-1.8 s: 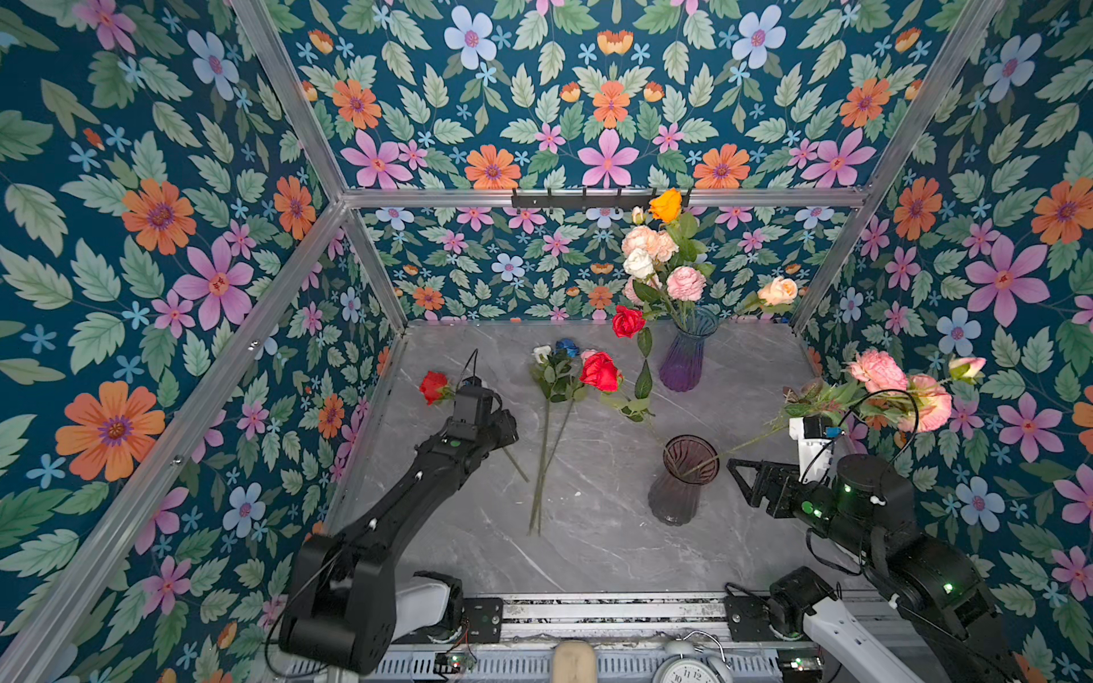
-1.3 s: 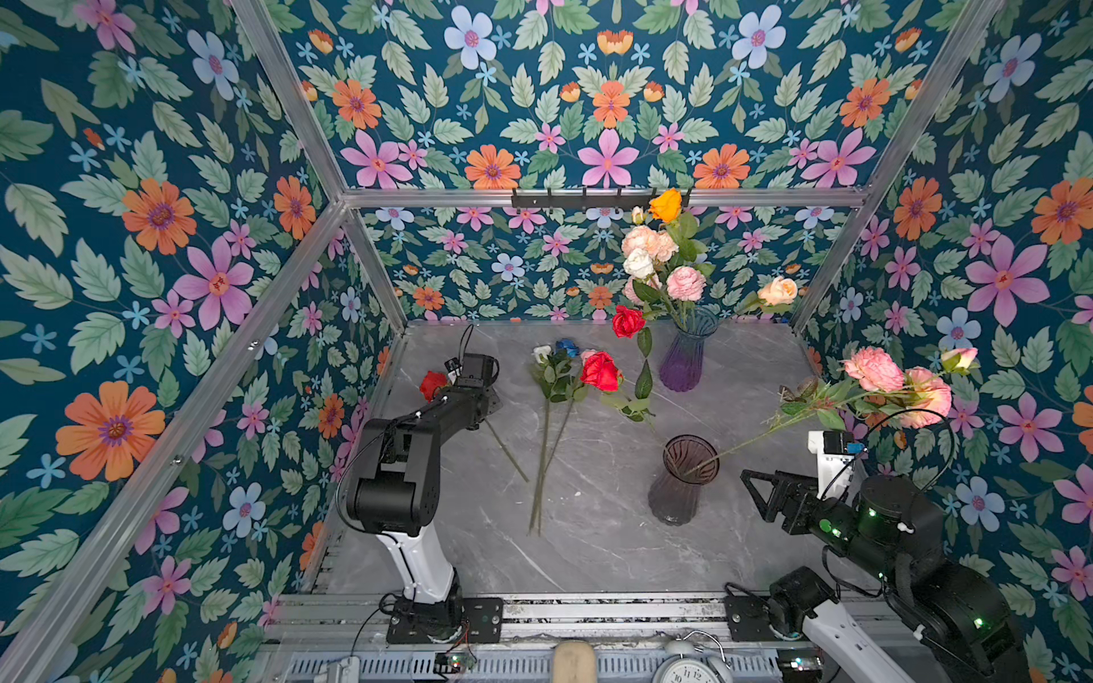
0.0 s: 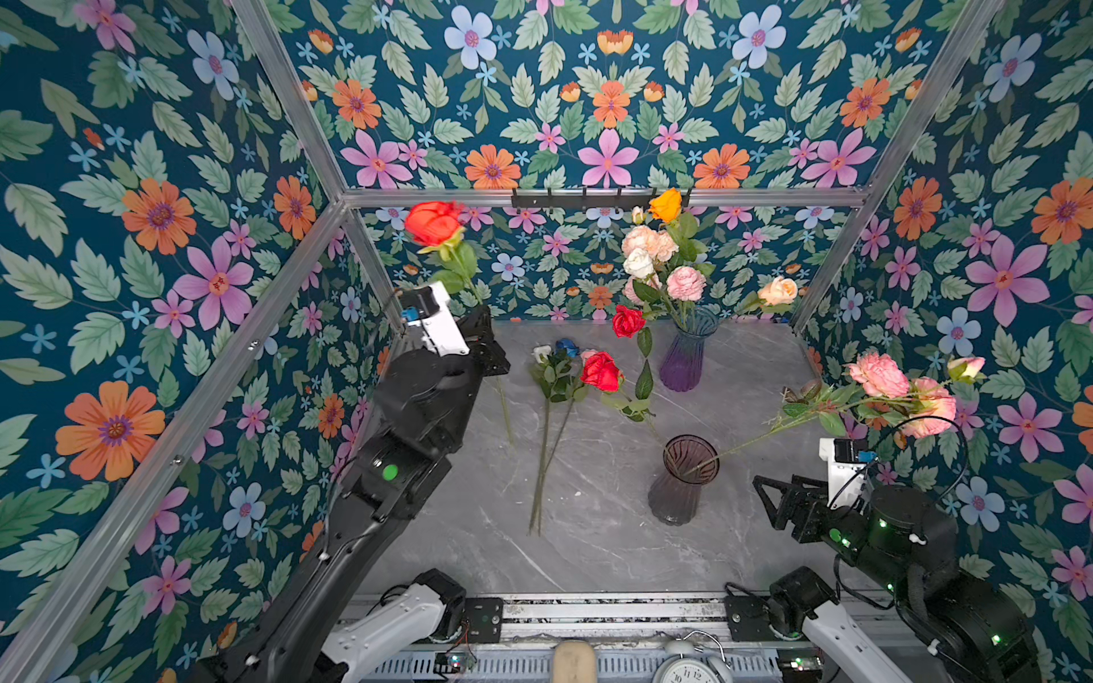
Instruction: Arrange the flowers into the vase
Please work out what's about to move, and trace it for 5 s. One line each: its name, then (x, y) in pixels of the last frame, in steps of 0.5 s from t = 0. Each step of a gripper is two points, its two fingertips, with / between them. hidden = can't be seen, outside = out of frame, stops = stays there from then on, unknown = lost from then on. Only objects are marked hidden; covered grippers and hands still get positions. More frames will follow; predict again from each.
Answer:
orange-red rose: (461, 304) (675, 267) (747, 316) (744, 371) (717, 427) (683, 410) (656, 410) stops
robot's left gripper: (488, 308)/(490, 308) (673, 296)/(674, 297) (777, 356)/(778, 357) (744, 402)/(745, 404) (707, 392)/(734, 432) (619, 386)/(642, 420) (503, 362)/(539, 360) (544, 409)/(559, 408) (552, 409)/(559, 409) (546, 399)/(555, 398) (548, 409)/(552, 409)

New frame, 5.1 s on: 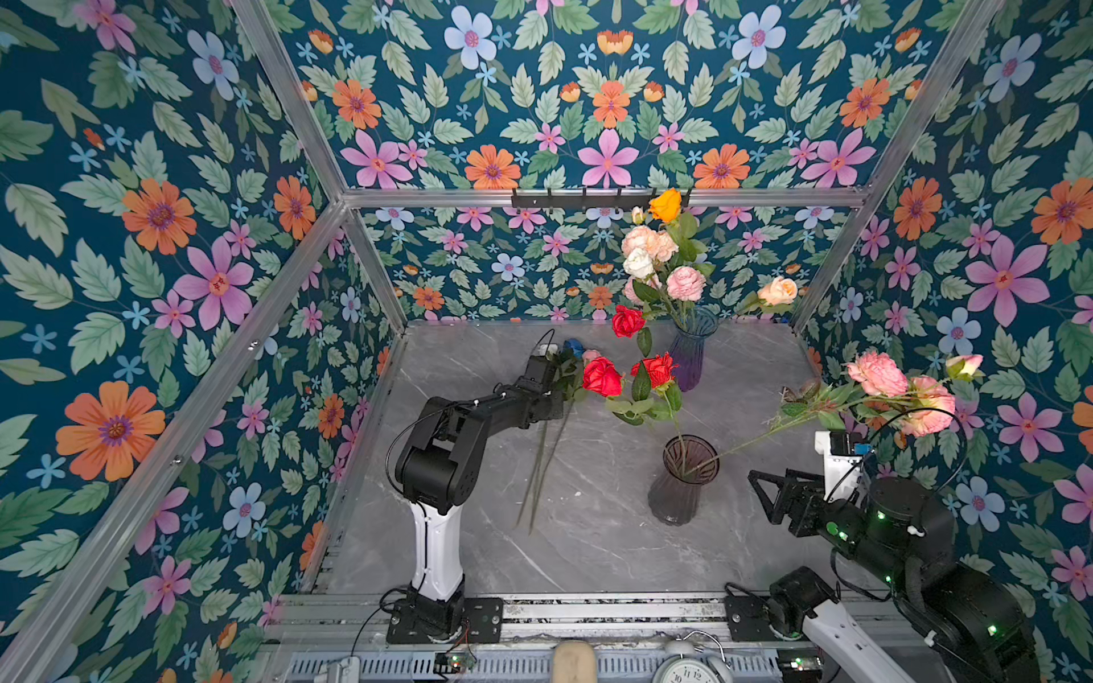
orange-red rose: (659, 403) (659, 403) (659, 403) (659, 403) (659, 403) (667, 403) (685, 404) (689, 406) (685, 405) (673, 403) (664, 402)
white rose: (541, 425) (517, 355) (651, 295) (737, 281) (752, 336) (726, 383) (681, 407) (683, 412) (639, 414) (622, 410) (622, 408)
blue rose: (550, 422) (523, 425) (513, 425) stops
crimson rose: (628, 408) (628, 408) (628, 408) (628, 408) (628, 408) (619, 418) (607, 433) (610, 435) (618, 440) (629, 439) (633, 440)
robot's left gripper: (551, 408)/(552, 408) (526, 356)/(528, 356) (543, 279)/(544, 280) (766, 342)/(766, 345) (753, 389)/(753, 391) (716, 402)/(718, 404) (676, 402)/(707, 438) (632, 416)/(668, 455) (534, 327)/(591, 349) (469, 350)/(518, 354) (499, 414)/(514, 416)

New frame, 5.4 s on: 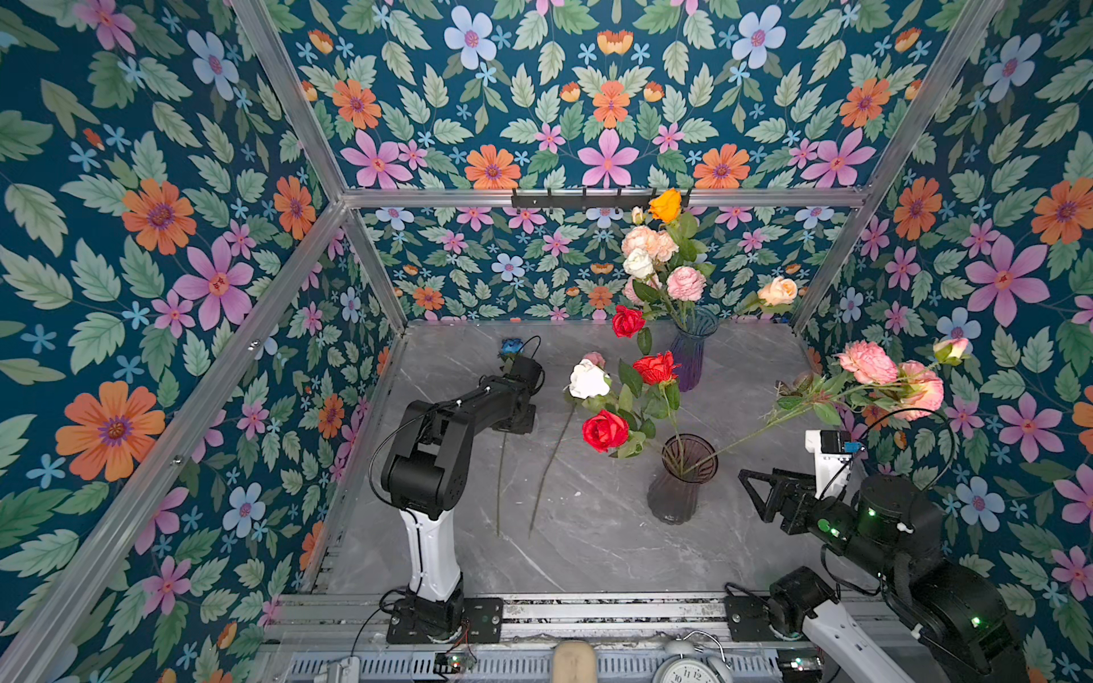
pink rosebud: (567, 427) (567, 427) (567, 427) (567, 427) (567, 427) (566, 427) (559, 406) (534, 296) (571, 187) (873, 215) (909, 294)
crimson rose: (634, 444) (634, 444) (634, 444) (634, 444) (634, 444) (634, 444) (634, 444) (635, 444) (647, 446) (678, 452) (667, 477)
robot's left gripper: (505, 425)/(516, 427) (506, 423)/(507, 423) (514, 386)/(514, 386) (503, 388)/(524, 386) (542, 440)/(570, 439) (543, 453)/(567, 460) (548, 465)/(550, 465) (521, 375)/(522, 375) (609, 353)/(610, 354) (774, 385)/(775, 386) (775, 438)/(776, 440)
robot's right gripper: (741, 473)/(773, 473) (750, 475)/(783, 473) (747, 474)/(780, 473) (718, 490)/(738, 473) (715, 488)/(738, 474) (718, 492)/(744, 478) (715, 489)/(742, 476) (716, 487)/(742, 473) (713, 487)/(723, 459) (768, 490)/(763, 445) (784, 399)/(802, 381)

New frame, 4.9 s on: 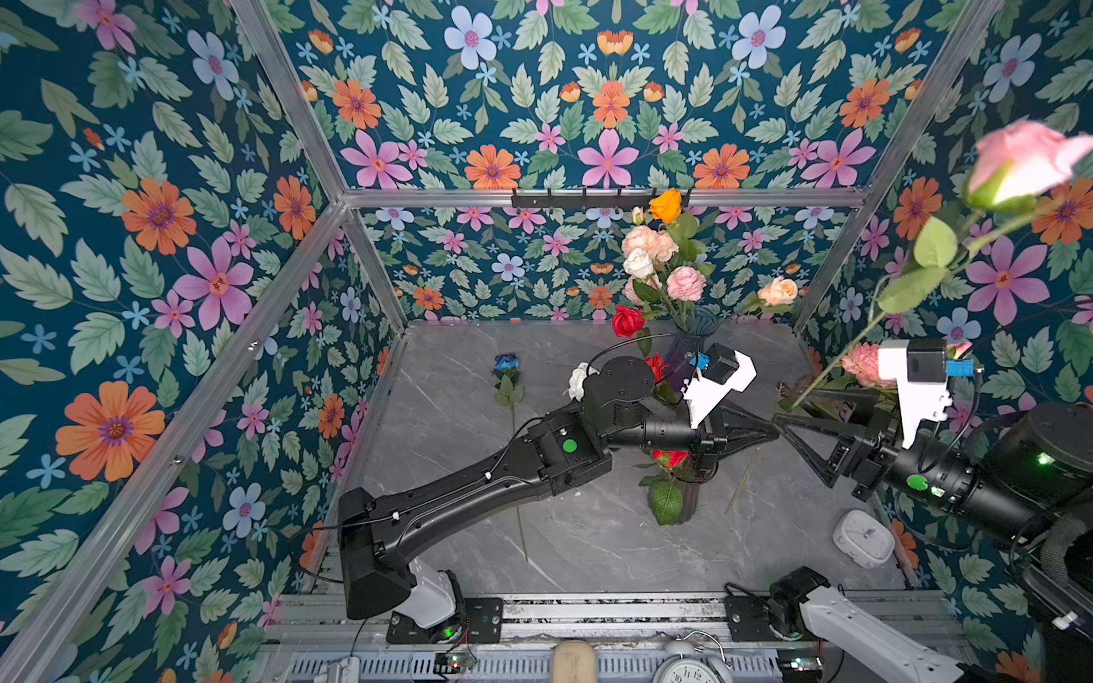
pink rosebud: (914, 290) (888, 311) (891, 307) (890, 320) (876, 326) (818, 319) (783, 357) (770, 391) (763, 412) stops
robot's left gripper: (778, 429)/(778, 431) (766, 444)/(767, 446) (771, 445)/(771, 446) (702, 367)/(739, 424) (549, 350)/(590, 389) (499, 394)/(557, 394) (487, 412)/(535, 402) (507, 428)/(539, 421) (500, 412)/(526, 407) (506, 418)/(525, 415) (511, 405)/(512, 405)
robot's right gripper: (778, 415)/(796, 392) (795, 380)/(807, 371) (808, 384)/(809, 383) (779, 404)/(780, 403) (774, 389)/(776, 387) (749, 382)/(750, 380) (731, 417)/(733, 416) (712, 445)/(742, 428) (715, 476)/(743, 459) (716, 514)/(735, 499) (717, 556)/(723, 533)

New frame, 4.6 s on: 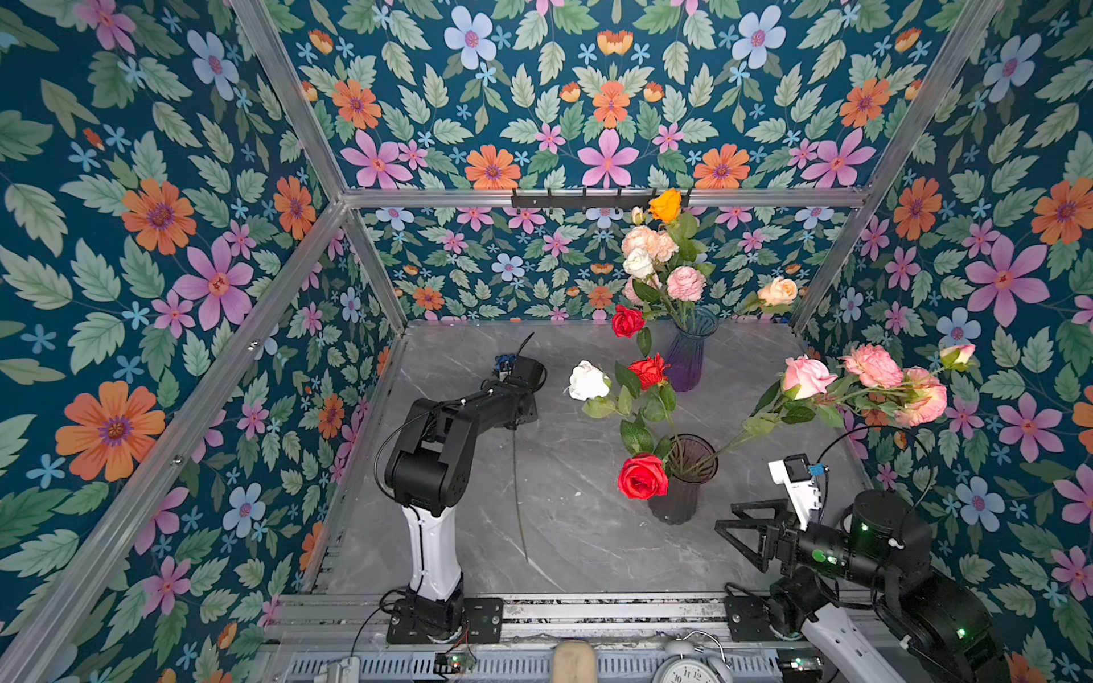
blue rose: (512, 441) (512, 427) (495, 376) (493, 307) (602, 284) (678, 297) (717, 310) (845, 289) (915, 280) (830, 308) (764, 346)
robot's left gripper: (503, 416)/(519, 414) (511, 403)/(513, 403) (496, 350)/(497, 350) (494, 313)/(495, 314) (645, 299)/(645, 300) (681, 303)/(681, 304) (687, 304)/(687, 306) (593, 320)/(622, 371) (543, 381)/(581, 416) (533, 389)/(573, 418) (530, 392)/(571, 421)
robot's right gripper: (716, 524)/(732, 508) (719, 558)/(724, 533) (726, 562)/(717, 527) (726, 503)/(708, 465) (716, 403)/(702, 376) (689, 343)/(682, 329) (678, 339)/(676, 337) (777, 283)/(778, 281) (873, 307)/(875, 306) (805, 340)/(807, 339) (755, 380)/(756, 379)

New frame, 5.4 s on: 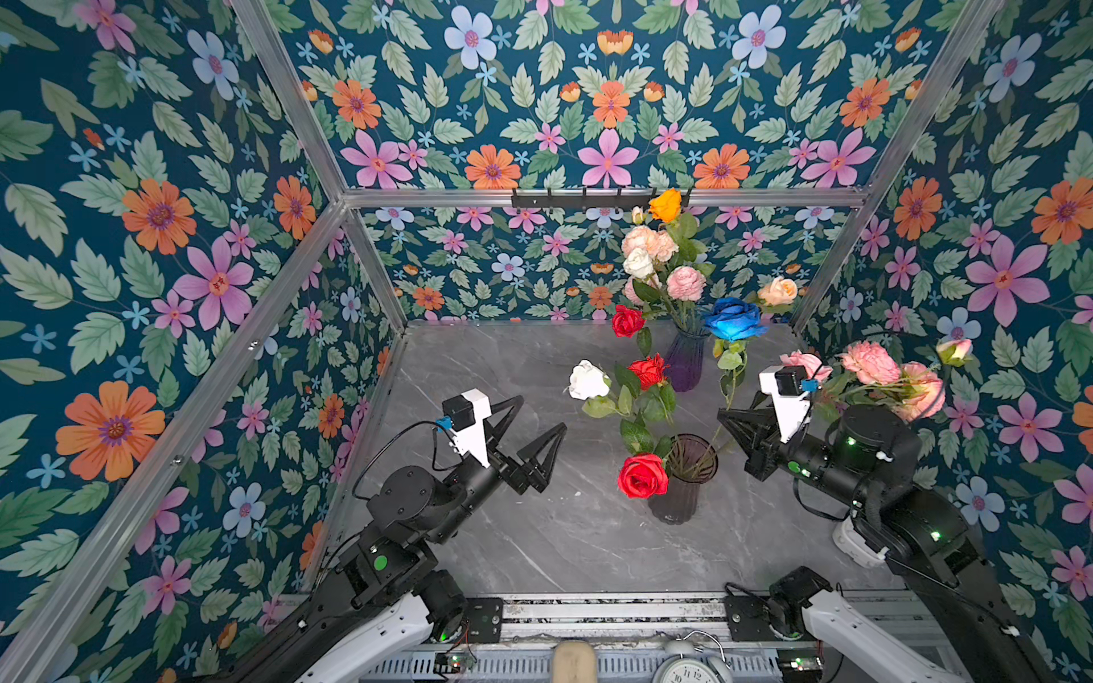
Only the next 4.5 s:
orange-red rose: (658, 405) (654, 406) (654, 406) (654, 406) (653, 406) (651, 403) (651, 403) (635, 400) (604, 397) (580, 403)
white rose: (622, 412) (622, 413) (622, 413) (622, 413) (622, 414) (622, 415) (620, 415) (608, 412) (584, 417) (579, 427)
pink rosebud: (768, 413) (774, 415) (774, 415) (774, 415) (773, 414) (768, 408) (770, 408) (750, 394) (711, 370) (676, 355)
blue rose: (722, 376) (668, 367) (658, 371) (661, 369) (662, 369) (658, 367) (658, 365) (639, 362) (602, 359) (572, 362)
dark ribbed glass vase: (681, 480) (681, 480) (681, 480) (681, 480) (681, 479) (680, 475) (680, 475) (668, 466) (645, 453) (627, 445)
pink peony spray: (850, 400) (854, 403) (854, 403) (854, 403) (852, 401) (842, 389) (847, 394) (820, 376) (770, 344) (730, 327)
robot's left gripper: (527, 399)/(568, 426) (472, 422)/(522, 422) (463, 423)/(514, 420) (513, 414)/(554, 424) (566, 435)/(599, 449) (561, 427)/(595, 442) (550, 427)/(586, 443) (548, 428)/(584, 444) (567, 449)/(594, 460) (590, 462)/(612, 469)
robot's right gripper: (720, 414)/(721, 413) (708, 476)/(733, 445) (695, 534)/(701, 515) (704, 511)/(718, 519) (694, 518)/(699, 527) (697, 513)/(699, 516) (697, 512)/(700, 518) (685, 499)/(687, 505) (666, 481)/(668, 487) (647, 465)/(650, 471)

